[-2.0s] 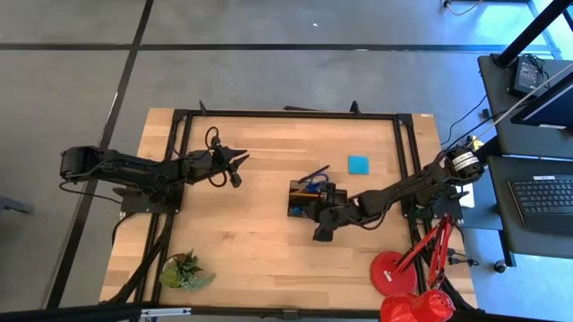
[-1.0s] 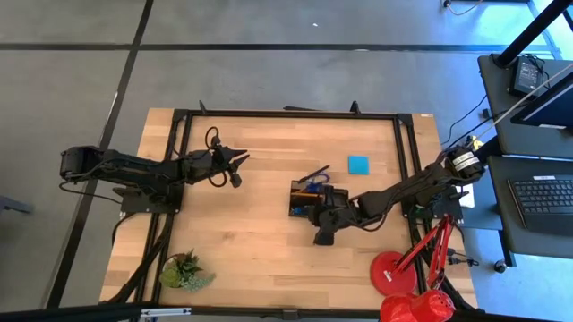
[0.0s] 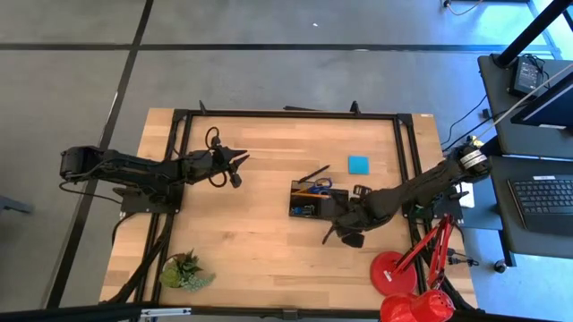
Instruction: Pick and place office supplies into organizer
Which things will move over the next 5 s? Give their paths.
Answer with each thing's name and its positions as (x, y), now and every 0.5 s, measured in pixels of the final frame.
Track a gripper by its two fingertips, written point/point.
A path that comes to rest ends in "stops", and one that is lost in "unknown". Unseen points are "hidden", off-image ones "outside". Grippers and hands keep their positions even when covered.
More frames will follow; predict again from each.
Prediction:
robot's right gripper: (348, 221)/(351, 211) (350, 192)/(352, 183) (338, 168)/(338, 158) (329, 166)/(328, 157) (326, 168)/(324, 160) (327, 169)/(325, 161) (323, 173)/(321, 165) (324, 176)/(323, 169) (324, 174)/(324, 172) stops

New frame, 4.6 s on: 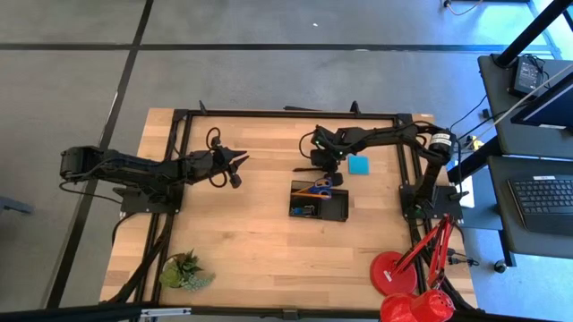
black pen: (310, 169) (310, 169) (309, 163) (307, 154) (306, 145) (300, 151) (294, 162) (288, 172) (289, 178) stops
robot's left gripper: (247, 153)/(249, 156) (247, 152)/(249, 156) (247, 152)/(249, 156) (247, 152)/(249, 156) (247, 152)/(249, 156) (248, 150)/(250, 153) (247, 143)/(250, 146) (256, 160)/(257, 164) (271, 166)/(272, 177) (283, 172)/(283, 184) (282, 167)/(282, 180)
robot's right gripper: (323, 173)/(323, 171) (322, 171)/(321, 170) (321, 171)/(321, 170) (319, 167)/(319, 166) (318, 152)/(318, 150) (309, 149)/(309, 147) (299, 167)/(299, 165) (293, 181)/(293, 179) stops

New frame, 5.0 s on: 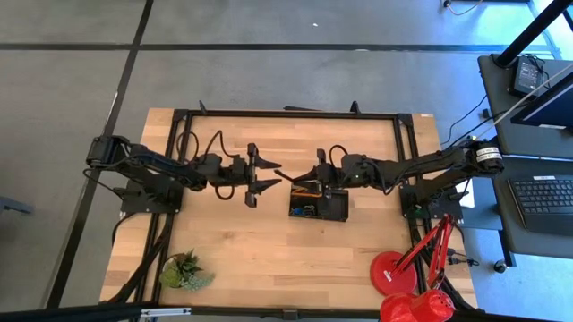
black pen: (289, 179) (288, 179) (286, 180) (286, 179) (285, 177) (285, 175) (294, 176) (303, 182) (301, 186) stops
robot's left gripper: (282, 167)/(282, 180) (285, 165)/(285, 178) (286, 168)/(286, 178) (286, 173)/(286, 176) (287, 174)/(287, 176) (295, 171)/(295, 173) (301, 174)/(301, 176) (312, 184)/(312, 186) (310, 186)/(310, 187) stops
robot's right gripper: (293, 184)/(293, 181) (291, 186)/(291, 183) (290, 185)/(290, 182) (290, 184)/(290, 182) (292, 191)/(292, 181) (308, 192)/(308, 178) (320, 182)/(323, 168) (324, 180)/(328, 166) stops

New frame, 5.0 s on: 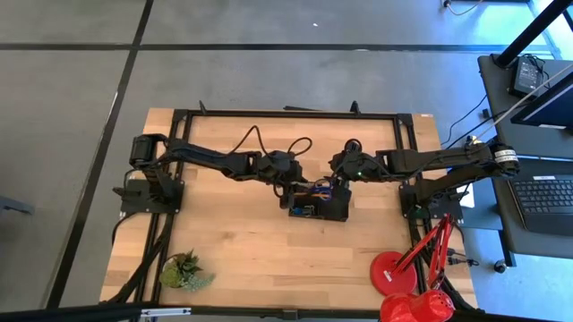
blue sticky note pad: hidden hidden (358, 165) (358, 165) hidden (337, 161) (319, 158) (307, 158) (302, 158) stops
robot's left gripper: (308, 183)/(308, 188) (300, 162)/(300, 167) (285, 153)/(287, 158) (283, 155)/(285, 160) (283, 155)/(285, 160) (280, 147)/(282, 152) (281, 145)/(283, 149) (292, 148)/(293, 152) (293, 152)/(295, 156) stops
robot's right gripper: (324, 177)/(329, 163) (330, 168)/(337, 156) (347, 160)/(358, 153) (356, 166)/(368, 161) (351, 171)/(363, 166) (334, 168)/(344, 164) (318, 165)/(328, 159) (305, 166)/(314, 159) (302, 166)/(310, 159) stops

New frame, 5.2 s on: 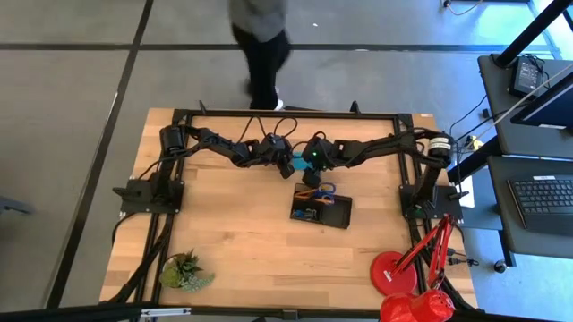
robot's right gripper: (304, 171)/(309, 161) (309, 172)/(310, 159) (312, 168)/(311, 156) (311, 174)/(309, 162) (305, 167)/(304, 155) (305, 165)/(304, 156) (300, 160)/(300, 151) (297, 165)/(297, 156) (300, 164)/(301, 155) (305, 163)/(306, 154) (306, 162)/(307, 153)

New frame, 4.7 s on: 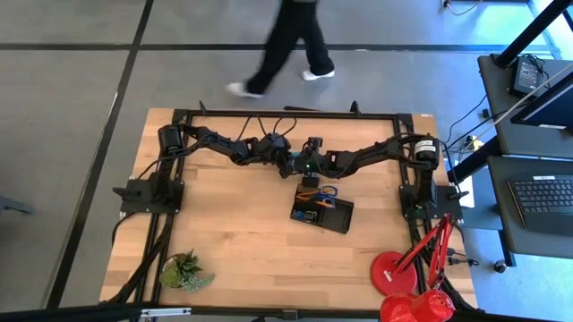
blue sticky note pad: (298, 159) (298, 159) (298, 158) (298, 158) (298, 158) (302, 151) (309, 140) (312, 154) (312, 187) (312, 219) hidden
robot's left gripper: (289, 159)/(290, 161) (289, 159)/(290, 161) (289, 159)/(290, 161) (289, 159)/(290, 161) (289, 159)/(290, 161) (284, 154)/(286, 159) (266, 142)/(269, 146) (264, 140)/(268, 144) stops
robot's right gripper: (304, 165)/(305, 156) (307, 162)/(307, 153) (306, 161)/(306, 152) (306, 159)/(306, 155) (305, 158)/(305, 157) (309, 151)/(309, 150) (315, 136)/(315, 136) (313, 147)/(313, 147) (302, 179)/(302, 179) (314, 222)/(314, 221) (333, 224)/(334, 223)

